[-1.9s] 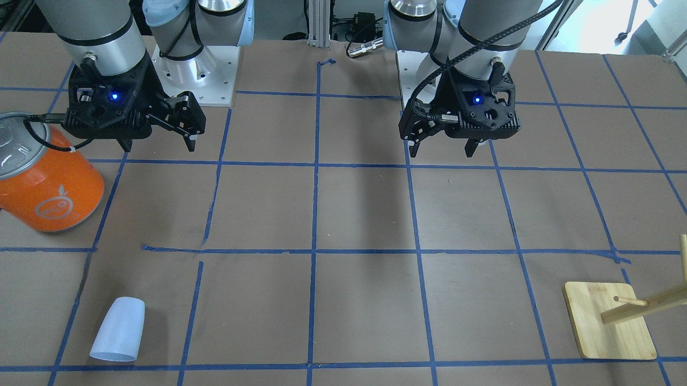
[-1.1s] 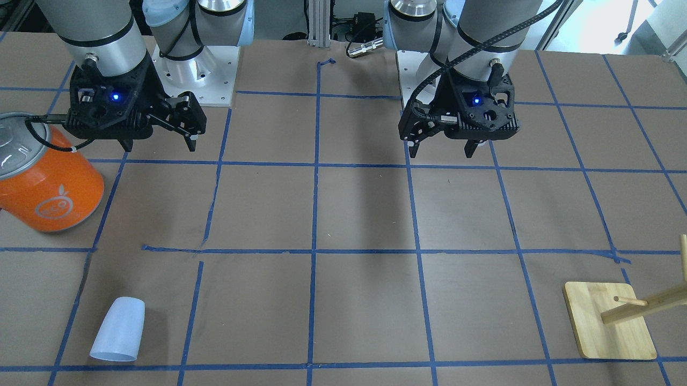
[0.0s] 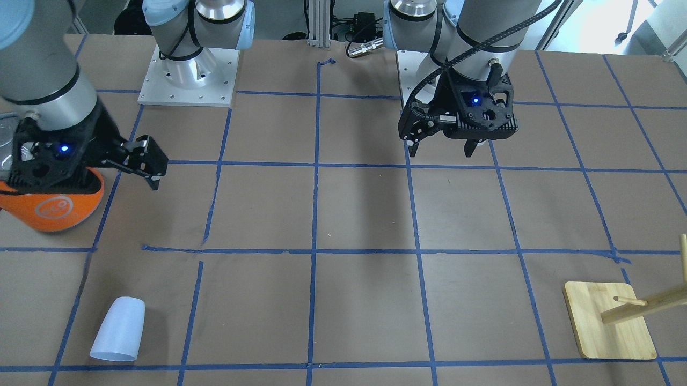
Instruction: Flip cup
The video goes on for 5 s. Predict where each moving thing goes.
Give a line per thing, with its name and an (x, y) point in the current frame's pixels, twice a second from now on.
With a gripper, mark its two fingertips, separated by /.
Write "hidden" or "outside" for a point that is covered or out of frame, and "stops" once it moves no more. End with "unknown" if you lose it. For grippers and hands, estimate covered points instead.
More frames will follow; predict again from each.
light blue cup: (119, 329) (119, 329) (119, 329) (119, 329) (119, 329) (118, 330) (116, 332) (129, 328) (162, 319) (195, 309) (244, 293)
robot's right gripper: (158, 186)/(99, 186) (129, 283)/(73, 287) (134, 310)/(84, 315) (142, 322)/(94, 327) (145, 326)/(98, 331) (142, 329)/(106, 333) (130, 333)/(117, 334) (128, 333)/(116, 335) (142, 327)/(130, 331) (197, 302)/(187, 309) (269, 281)/(264, 291)

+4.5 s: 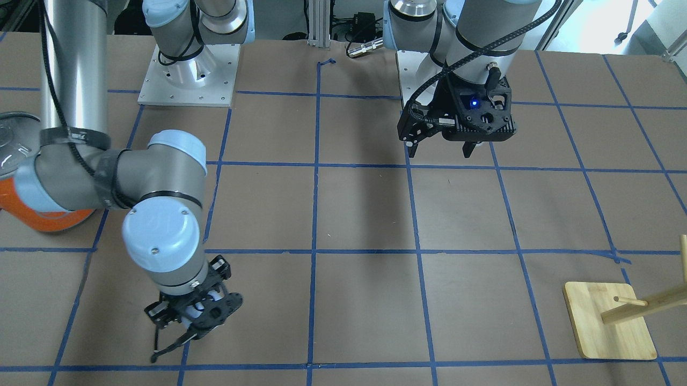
light blue cup: (196, 309) (246, 292) (295, 275) (323, 265) (334, 261) (345, 257) (350, 255) stops
robot's left gripper: (462, 154)/(412, 154) (462, 154)/(412, 154) (462, 154)/(412, 154) (462, 154)/(412, 154) (462, 155)/(412, 155) (461, 155)/(411, 155) (462, 154)/(412, 154) (463, 155)/(413, 155) (462, 158)/(412, 158) (462, 162)/(412, 162) (466, 190)/(420, 191)
robot's right gripper: (201, 301)/(190, 308) (271, 280)/(266, 290) (310, 264)/(309, 274) (329, 260)/(329, 269) (335, 254)/(335, 263) (345, 249)/(345, 261) (365, 234)/(367, 272) (334, 240)/(326, 282) (240, 189)/(206, 232) (203, 165)/(145, 185) (181, 174)/(124, 168)

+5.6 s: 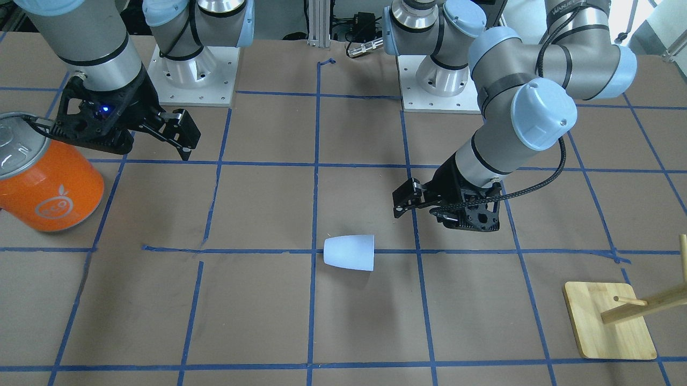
light blue cup: (350, 252) (350, 252) (350, 252) (351, 252) (352, 252) (362, 256) (399, 270) (462, 291) (489, 300) (493, 301) (496, 301)
robot's left gripper: (435, 218)/(395, 214) (405, 230)/(371, 222) (387, 247)/(360, 239) (373, 250)/(351, 244) (363, 250)/(352, 247) (362, 249)/(357, 248) (396, 263)/(394, 263) (460, 282)/(458, 282) (482, 308)/(480, 309) (479, 305)/(477, 306) (478, 303)/(475, 303)

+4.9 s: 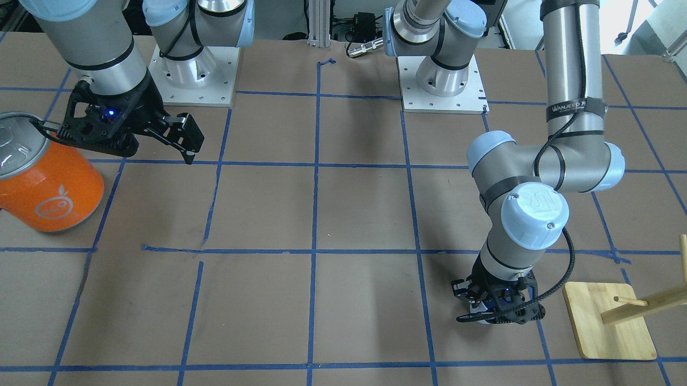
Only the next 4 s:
robot's left gripper: (478, 302)/(476, 303) (503, 298)/(466, 301) (492, 237)/(442, 239) (460, 154)/(411, 154) (457, 139)/(408, 140) (459, 153)/(409, 154) (465, 154)/(415, 156) stops
robot's right gripper: (190, 160)/(140, 150) (190, 160)/(140, 150) (190, 159)/(140, 150) (190, 158)/(140, 149) (189, 157)/(137, 148) (189, 148)/(135, 141) (195, 143)/(141, 137) stops

